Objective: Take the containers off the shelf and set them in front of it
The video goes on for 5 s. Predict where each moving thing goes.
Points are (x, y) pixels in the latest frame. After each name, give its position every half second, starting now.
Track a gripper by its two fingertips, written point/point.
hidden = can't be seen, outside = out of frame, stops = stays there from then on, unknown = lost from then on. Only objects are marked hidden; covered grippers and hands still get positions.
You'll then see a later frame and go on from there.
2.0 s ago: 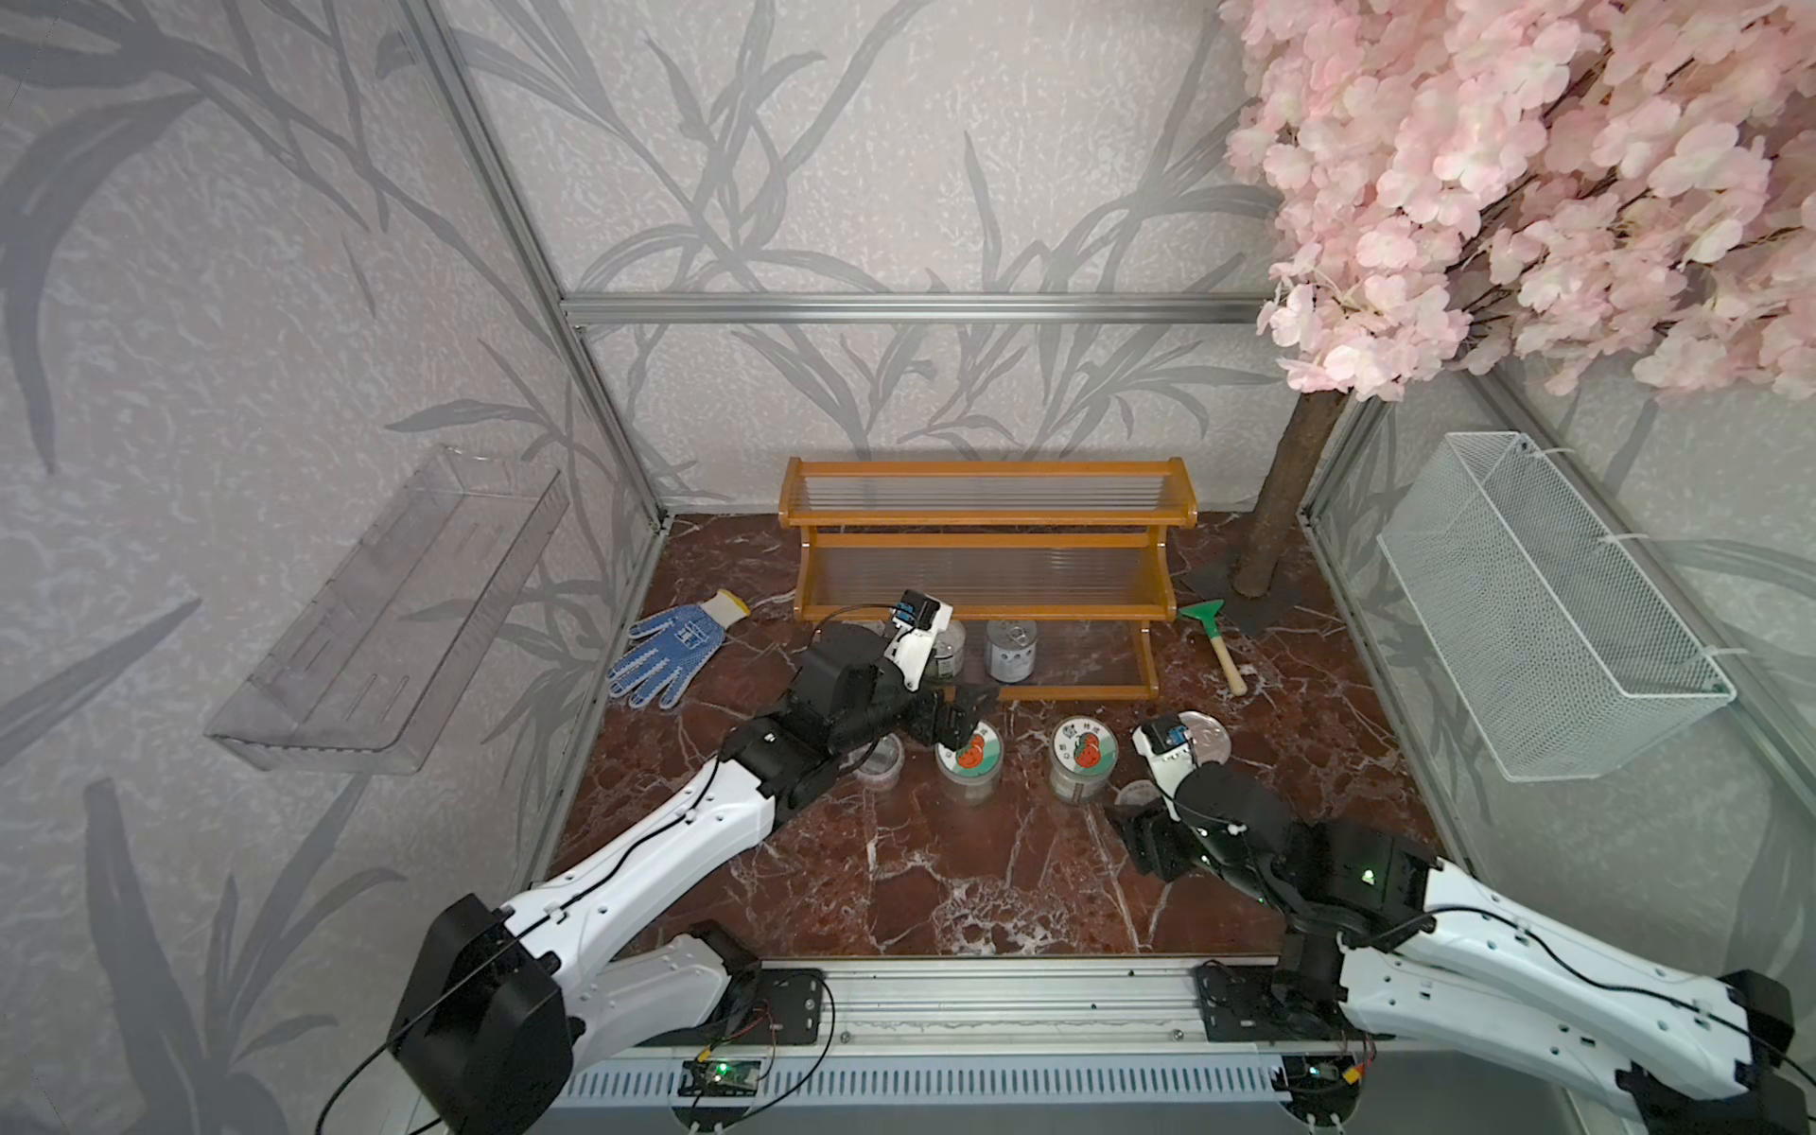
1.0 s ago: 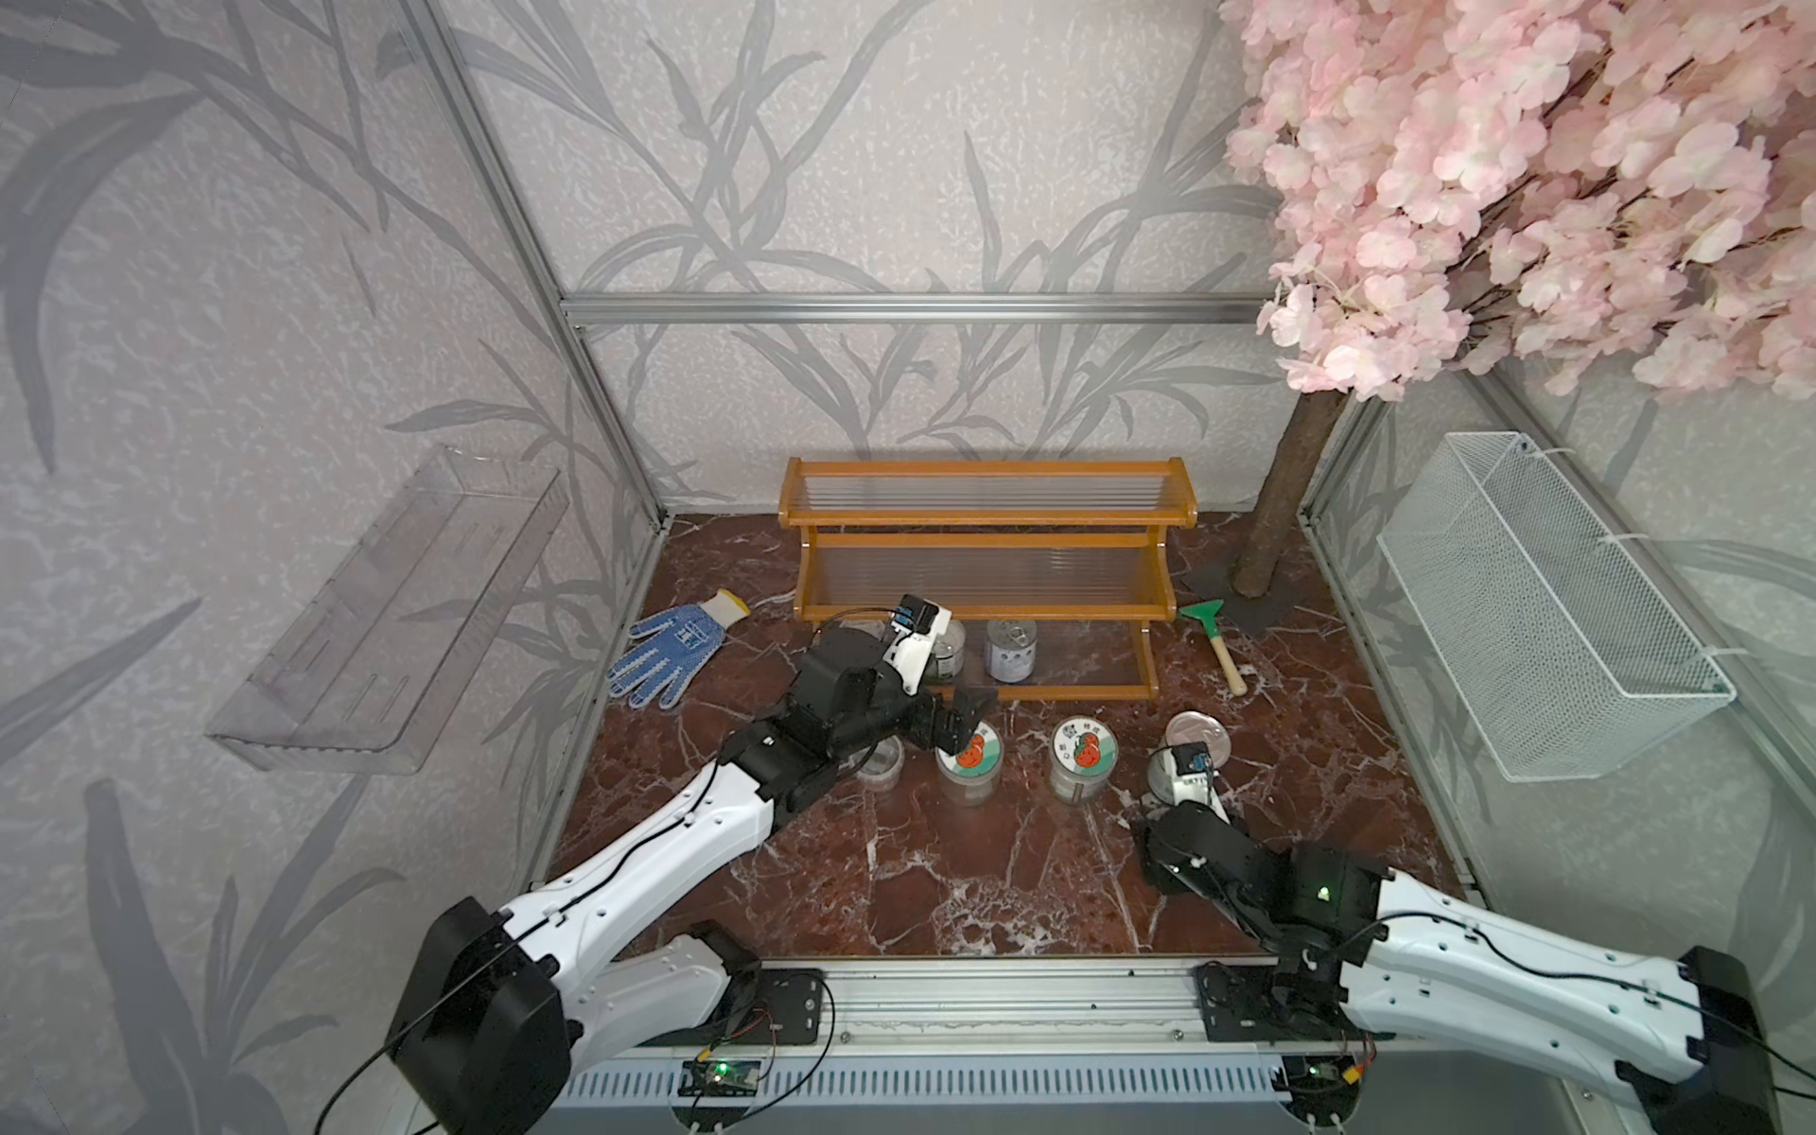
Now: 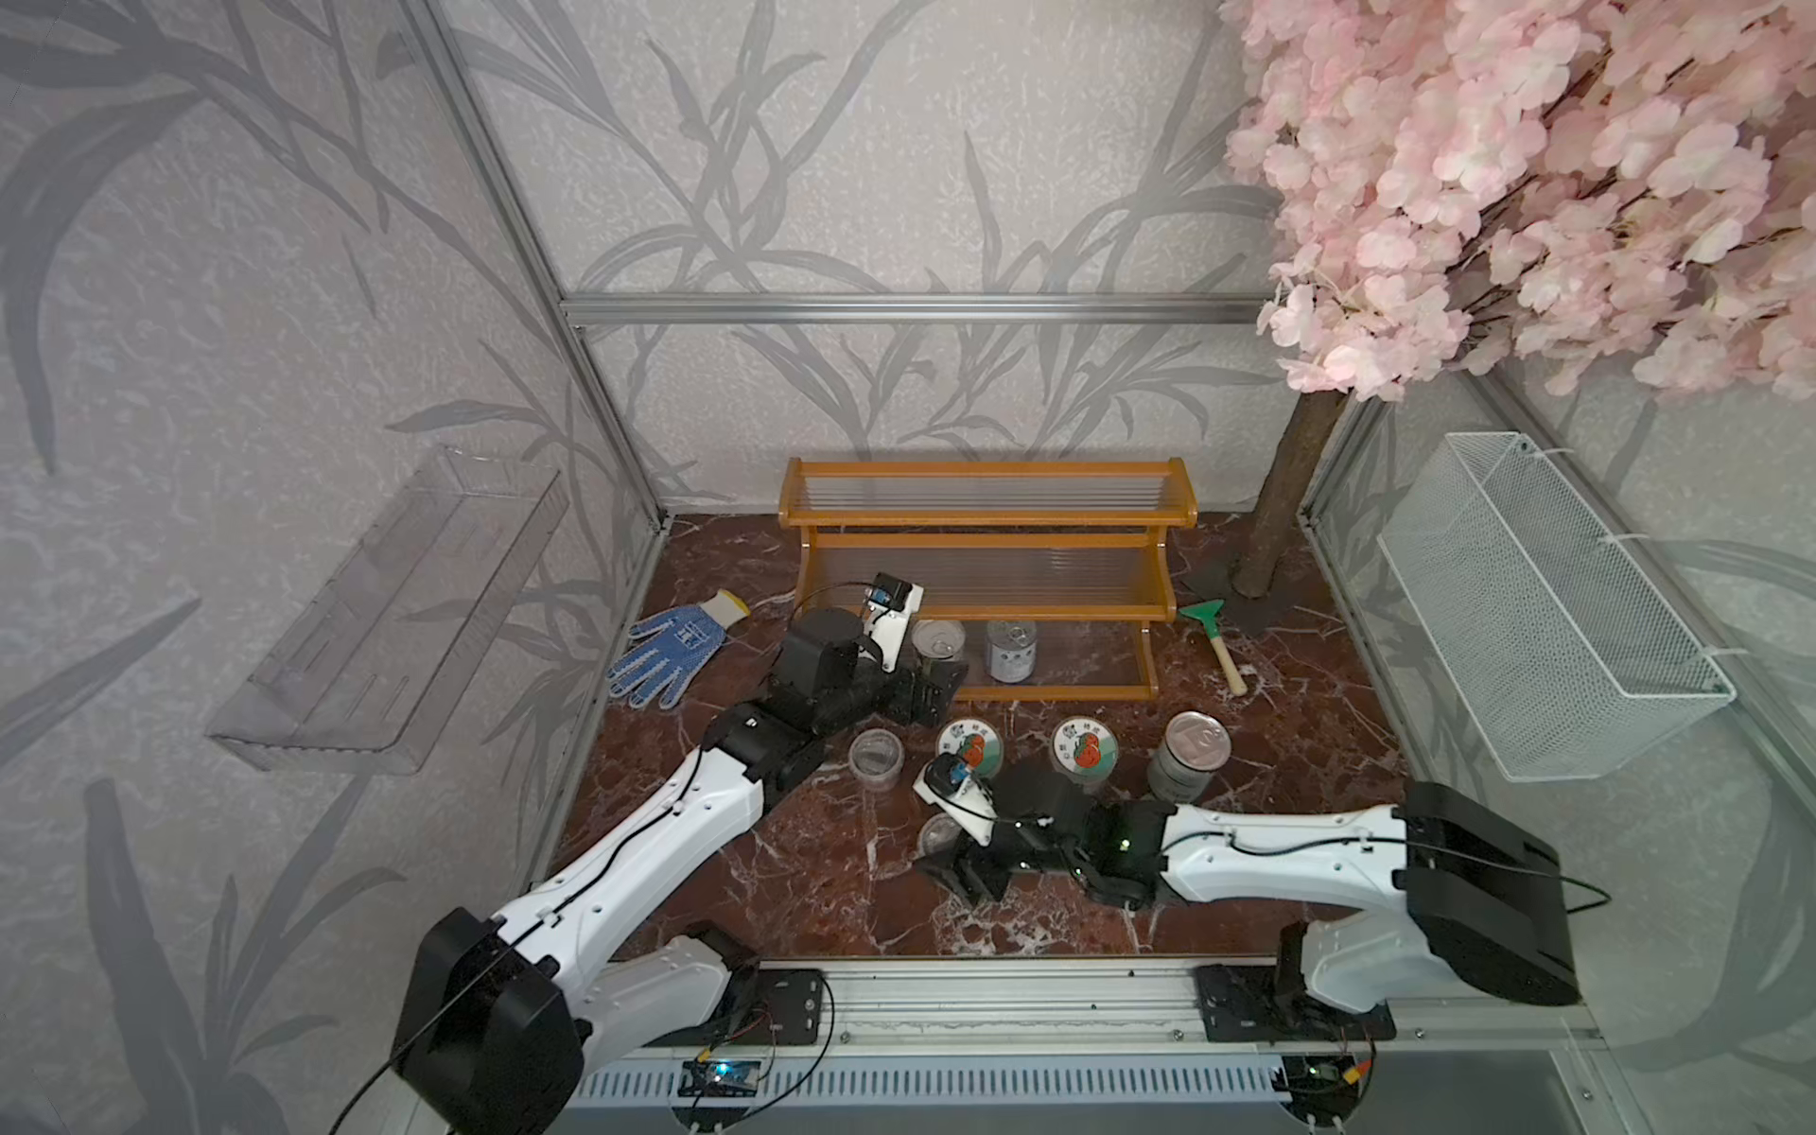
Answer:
clear plastic tub with label: (942, 840) (871, 860) stops
robot's right gripper: (912, 866)/(937, 816) (846, 888)/(860, 833) (837, 891)/(849, 831) (850, 901)/(862, 838) (854, 899)/(866, 838) (860, 908)/(875, 832) (889, 893)/(908, 808) (979, 721)/(1037, 677) (1005, 667)/(1067, 644) (988, 648)/(1049, 628) (988, 632)/(1049, 618)

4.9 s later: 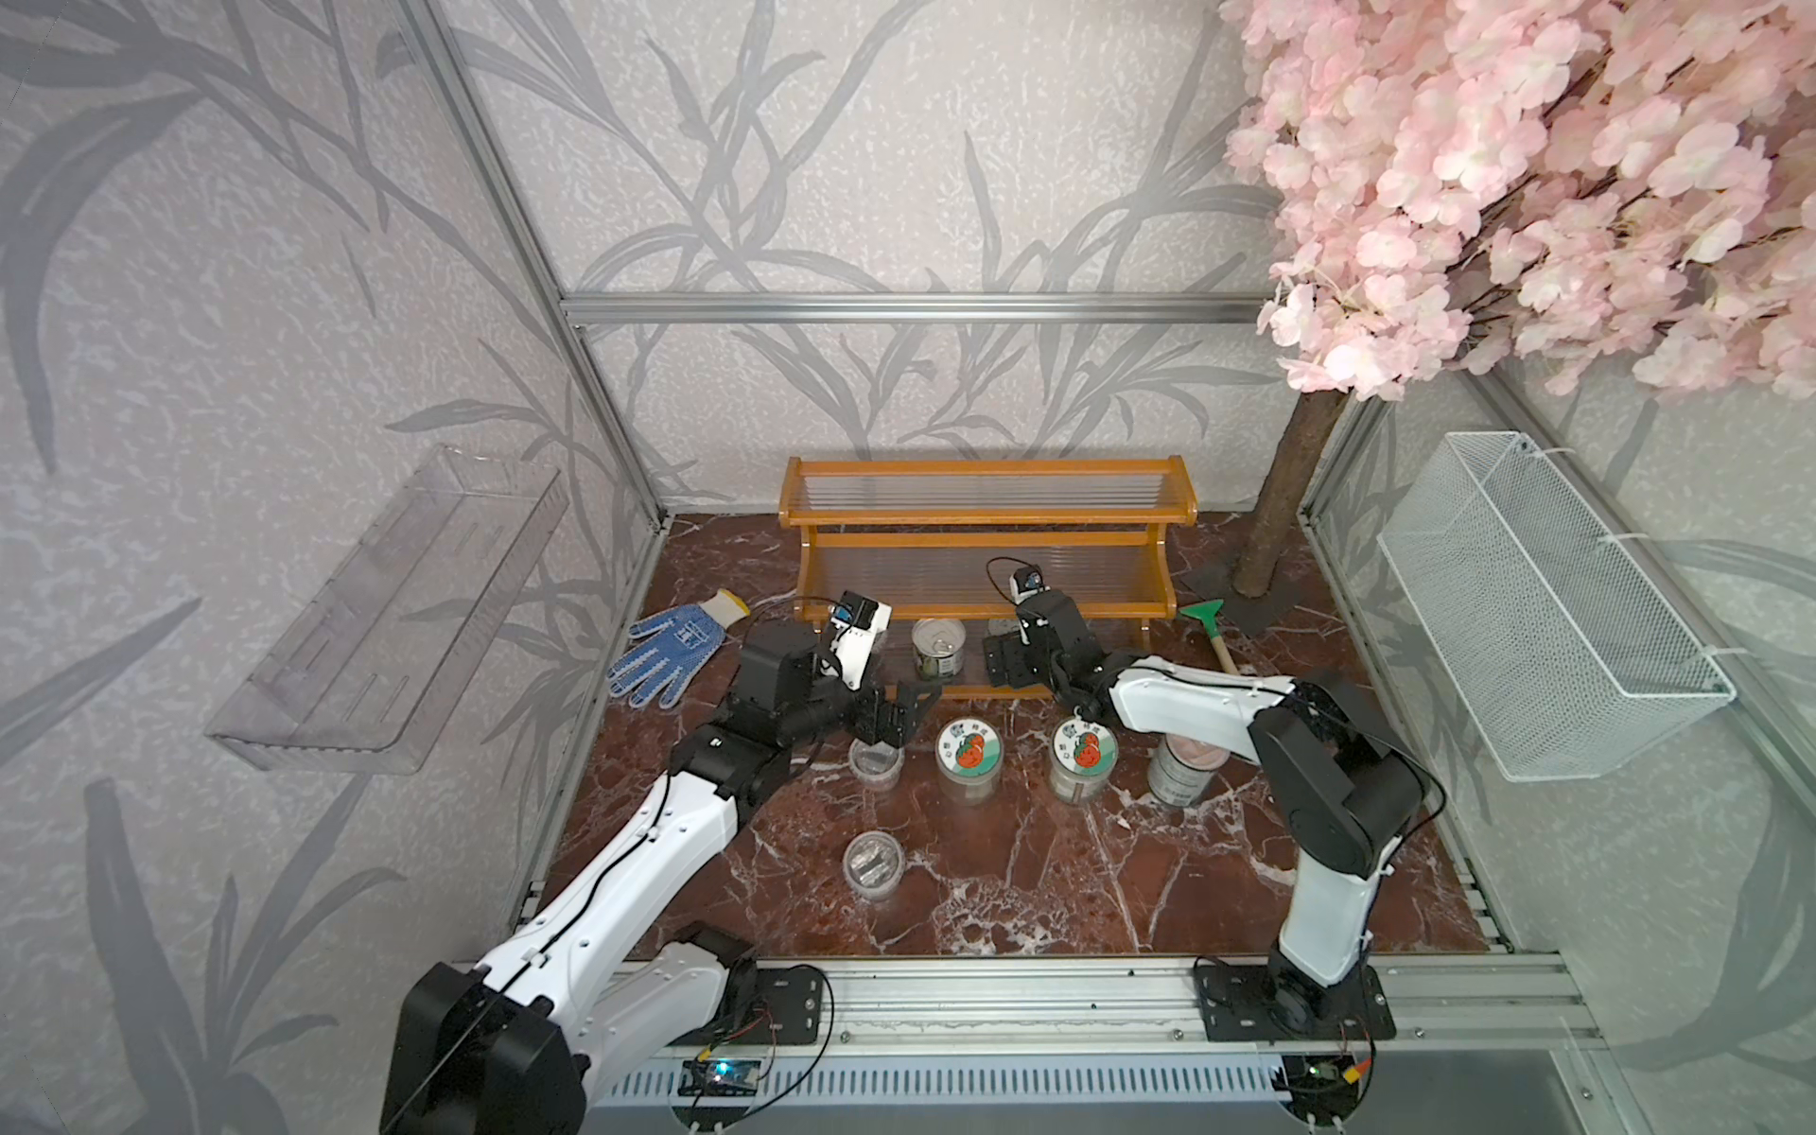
tall can with white label: (1010, 650) (1011, 649) (1014, 648) (1020, 654) (1024, 658) (1029, 704) (989, 822) (966, 855) stops
robot's right gripper: (989, 637)/(1050, 621) (987, 620)/(1047, 610) (992, 630)/(1041, 617) (997, 637)/(1046, 622) (998, 652)/(1047, 632) (1008, 699)/(1051, 662) (960, 877)/(979, 811) (946, 884)/(965, 821) (946, 892)/(966, 826) (951, 893)/(971, 825) (934, 881)/(957, 806)

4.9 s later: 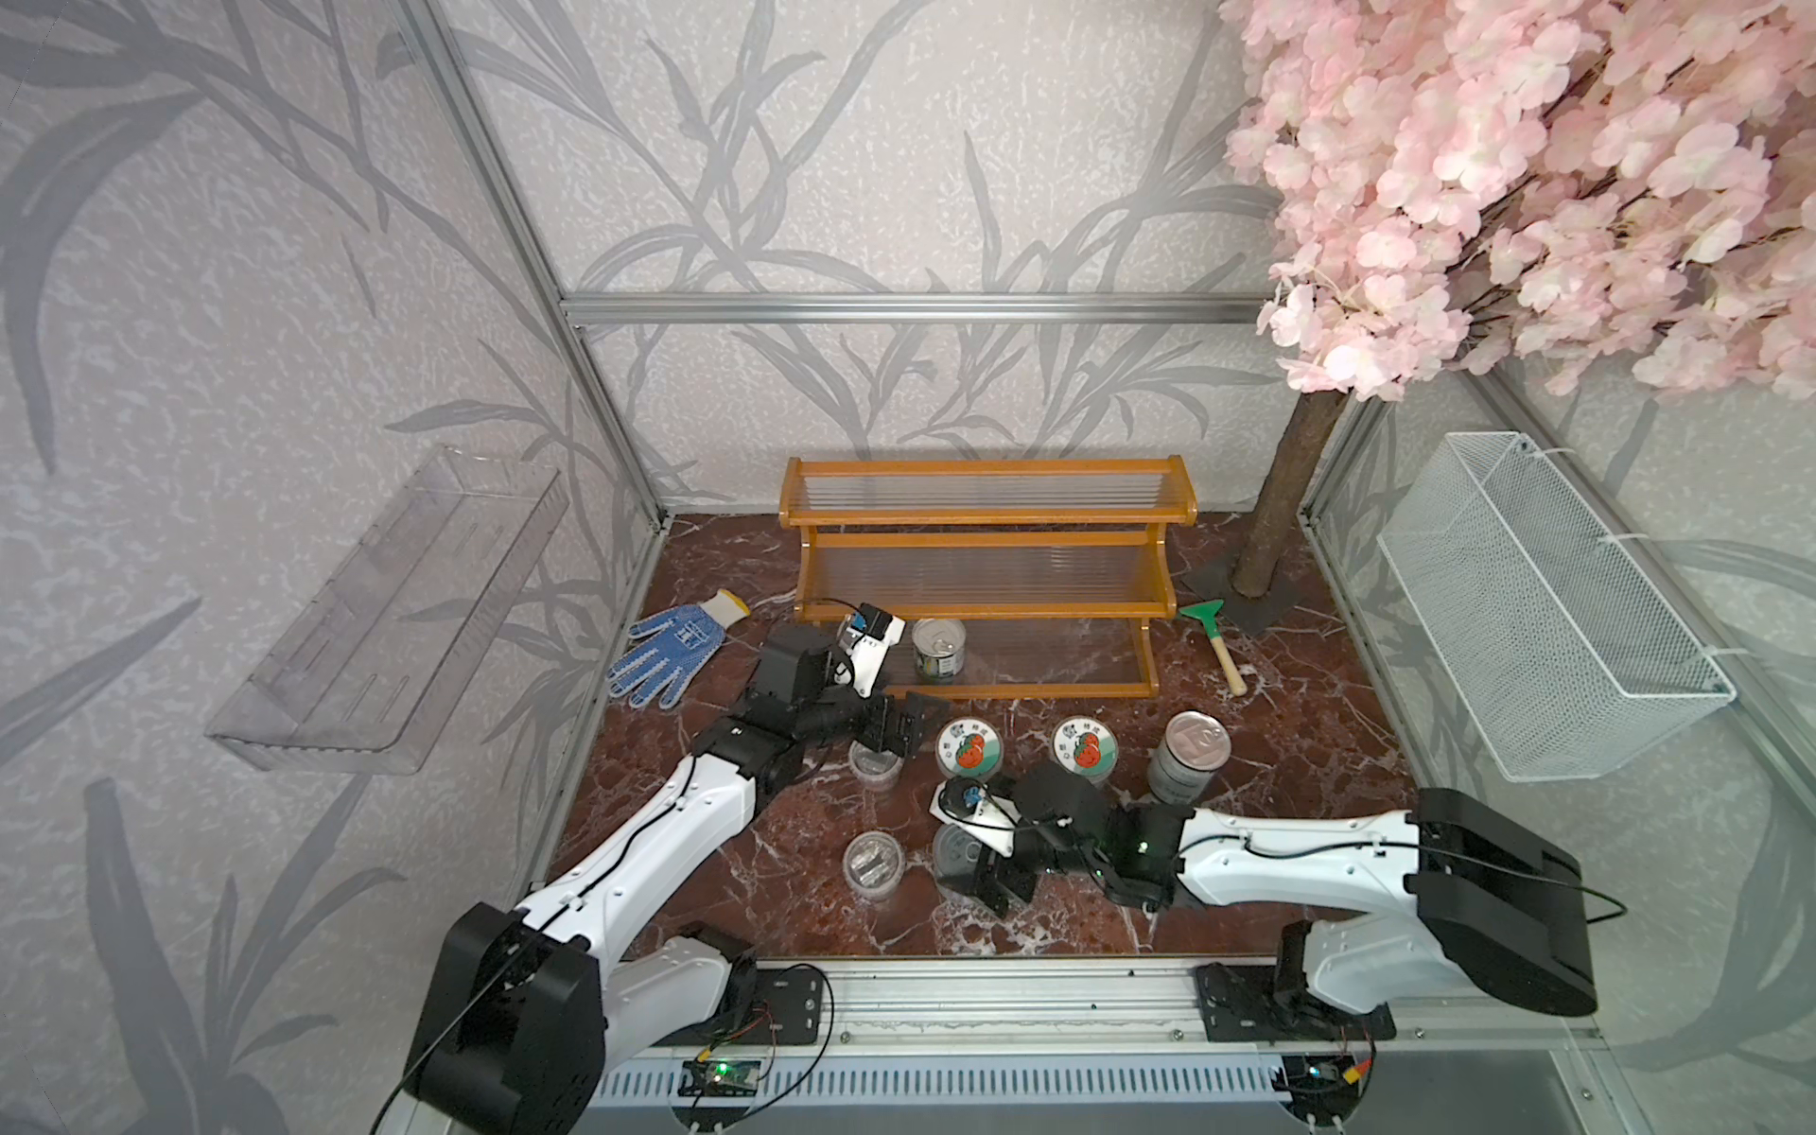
robot's left gripper: (890, 678)/(945, 706) (891, 677)/(945, 705) (893, 681)/(947, 708) (893, 678)/(947, 705) (898, 677)/(959, 703) (907, 655)/(973, 669) (902, 655)/(970, 660) (911, 642)/(975, 646) stops
robot's right gripper: (936, 883)/(960, 807) (939, 877)/(956, 816) (951, 886)/(969, 824) (939, 886)/(957, 819) (948, 871)/(974, 791) (1021, 751)/(1069, 692) (1047, 736)/(1100, 683) (1058, 732)/(1113, 681) (1071, 728)/(1128, 679) stops

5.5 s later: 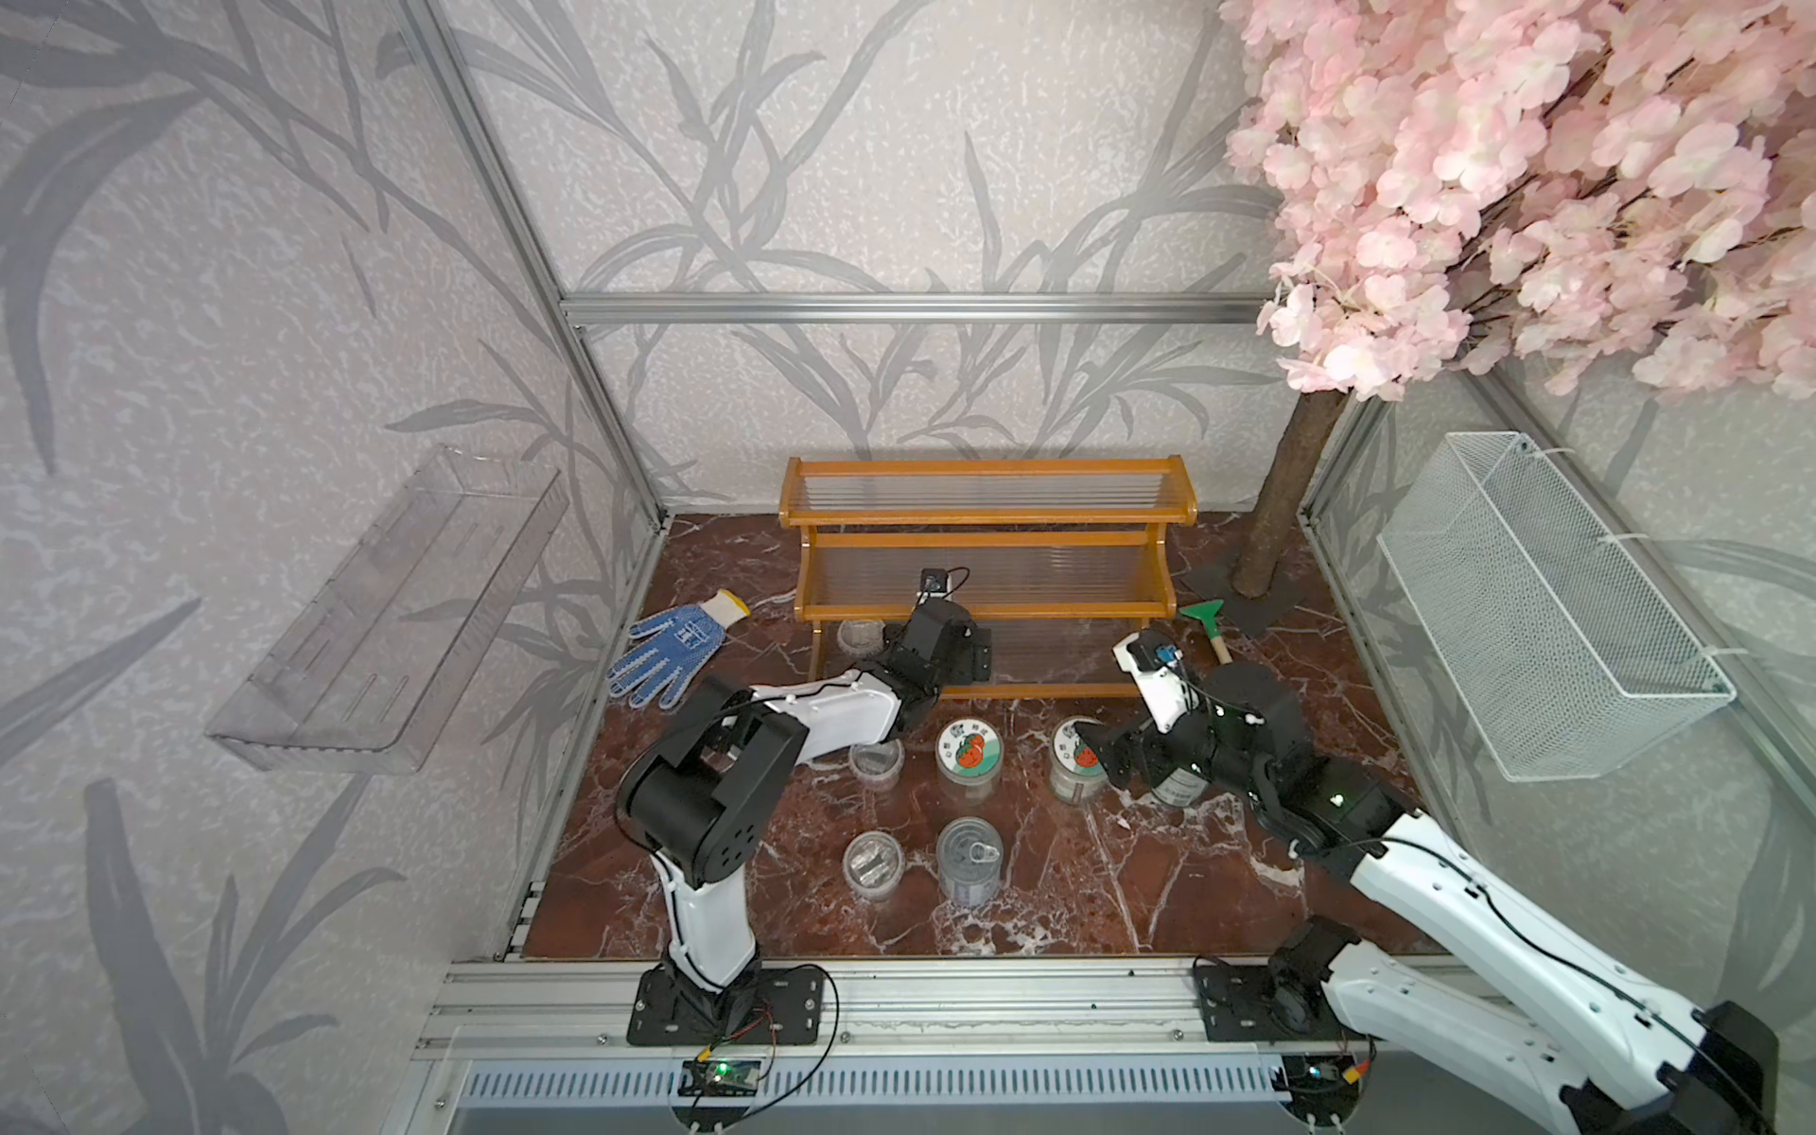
short silver-lidded can: hidden hidden hidden hidden hidden hidden (924, 647) (948, 674) (1042, 756) (1084, 822) (1094, 859)
robot's left gripper: (914, 633)/(980, 637) (912, 624)/(977, 627) (926, 617)/(976, 621) (925, 622)/(974, 627) (920, 628)/(970, 635) (914, 640)/(965, 648) (900, 643)/(952, 655) (913, 650)/(967, 669) (1033, 727)/(1082, 772) (1077, 787)/(1112, 844) (1092, 824)/(1117, 887)
robot's right gripper: (1076, 725)/(1133, 679) (1079, 722)/(1136, 678) (1078, 719)/(1135, 676) (1073, 720)/(1128, 677) (1071, 720)/(1125, 676) (1073, 719)/(1127, 674) (1074, 718)/(1129, 673) (1076, 724)/(1126, 675) (1115, 717)/(1169, 674) (1134, 730)/(1190, 693) (1154, 726)/(1215, 694)

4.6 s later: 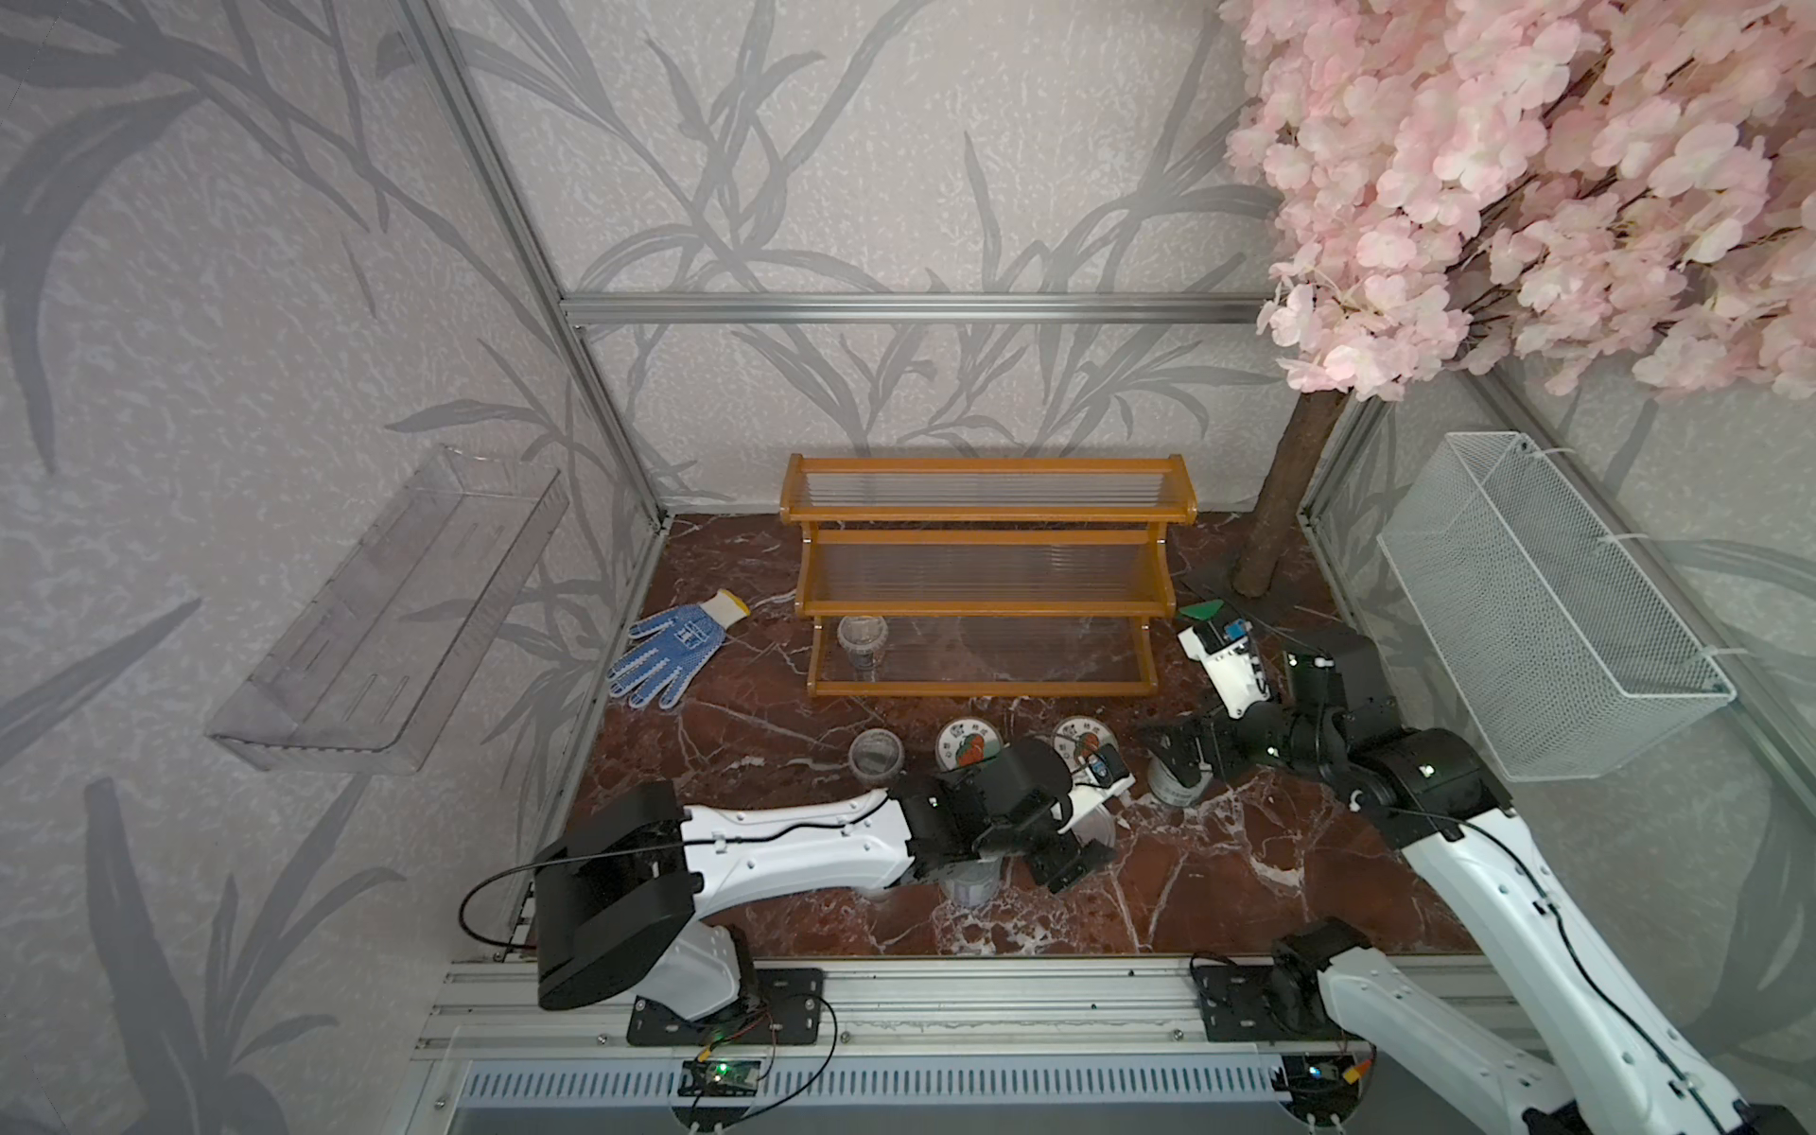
short silver-lidded can: (1090, 834) (1095, 865) stops
robot's left gripper: (1079, 797)/(1111, 856) (1093, 827)/(1117, 890) (1091, 834)/(1115, 900) (1094, 823)/(1123, 903) (1009, 703)/(1064, 766) (812, 685)/(884, 689) (827, 645)/(894, 648) (836, 632)/(900, 637) (845, 621)/(895, 626) (850, 623)/(895, 629) (850, 637)/(896, 644)

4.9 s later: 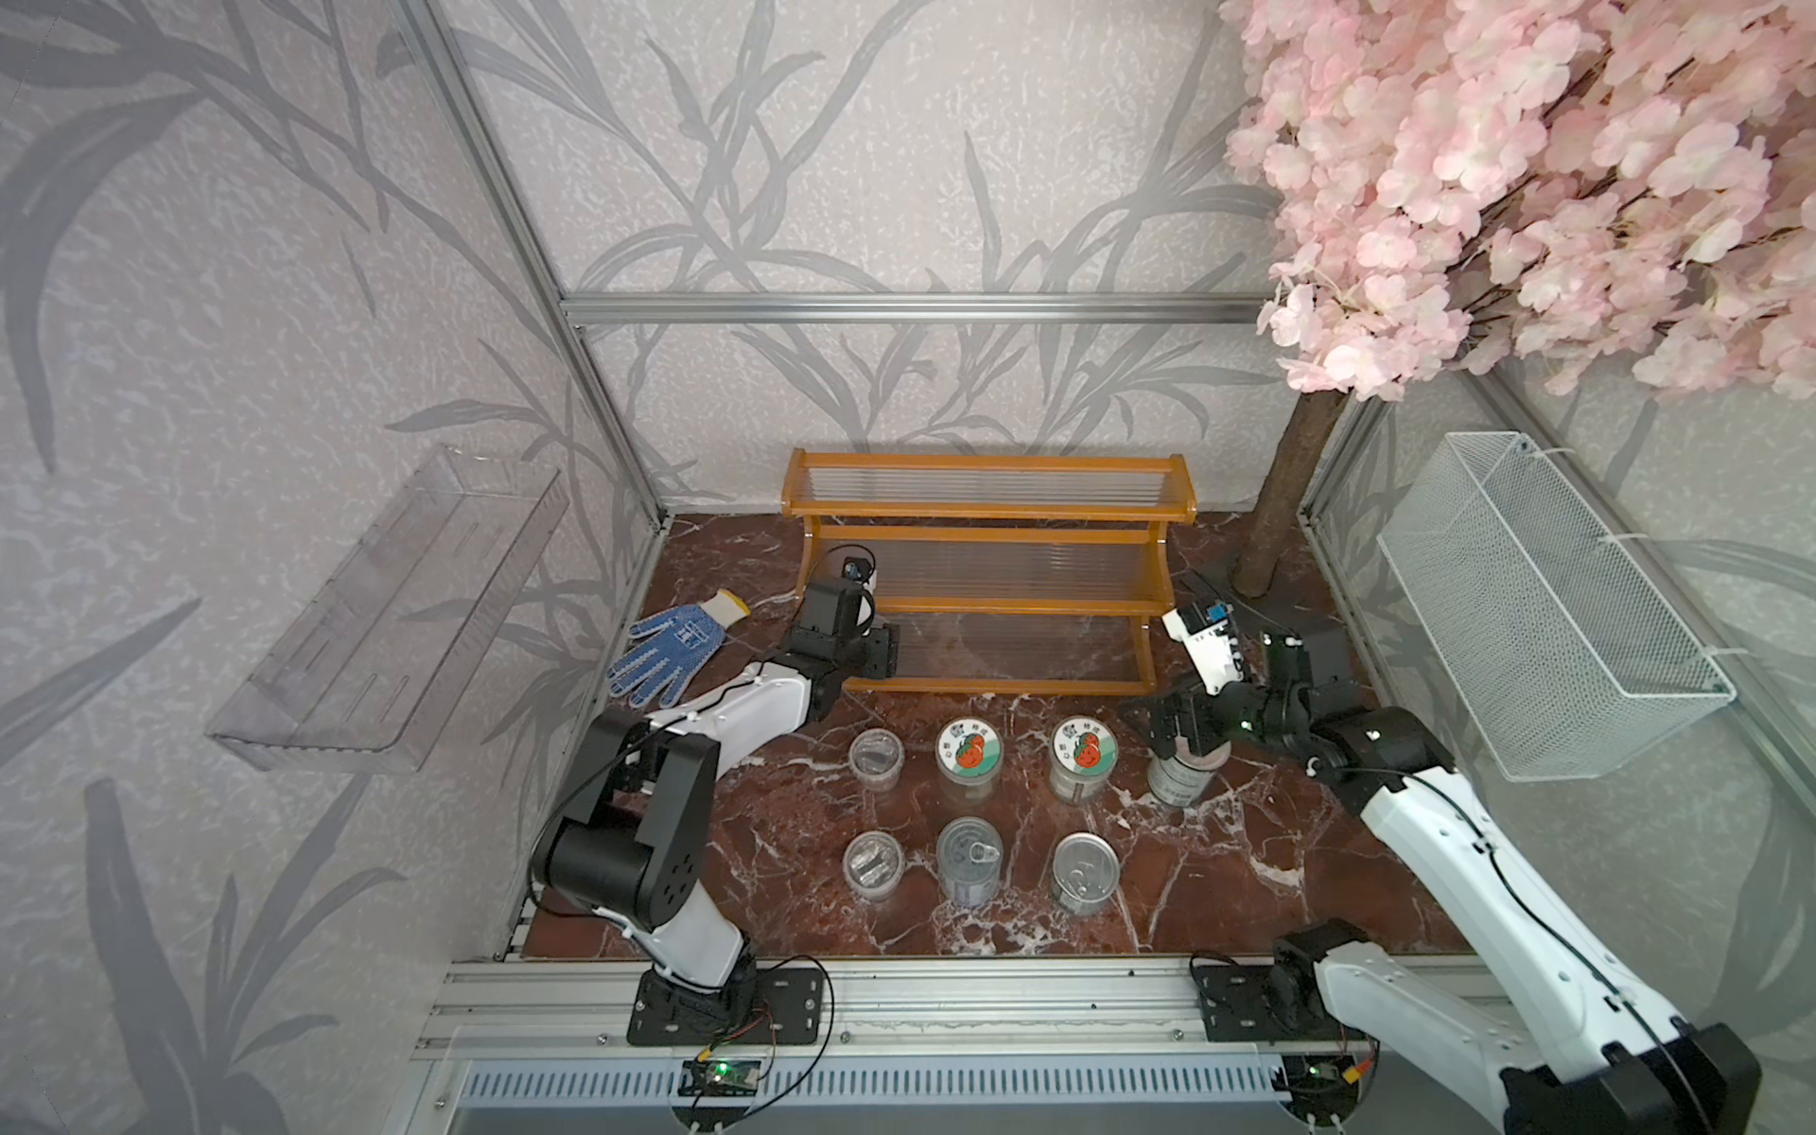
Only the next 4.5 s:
small clear plastic tub: hidden (912, 676) (1046, 763) (1140, 831) (1184, 874) (1214, 886) (1206, 891) stops
robot's left gripper: (850, 632)/(895, 638) (874, 651)/(922, 666) (1027, 727)/(1070, 773) (1135, 800)/(1160, 865) (1178, 839)/(1193, 906) (1211, 849)/(1223, 914) (1202, 850)/(1221, 933) (1203, 830)/(1226, 922) (1050, 705)/(1100, 781) (693, 679)/(771, 660)
robot's right gripper: (1118, 708)/(1170, 680) (1118, 709)/(1169, 679) (1125, 703)/(1178, 673) (1136, 700)/(1192, 678) (1165, 709)/(1233, 692) (1167, 699)/(1237, 684) (1172, 707)/(1241, 692) (1174, 701)/(1242, 688) (1211, 670)/(1284, 671) (1248, 690)/(1315, 719)

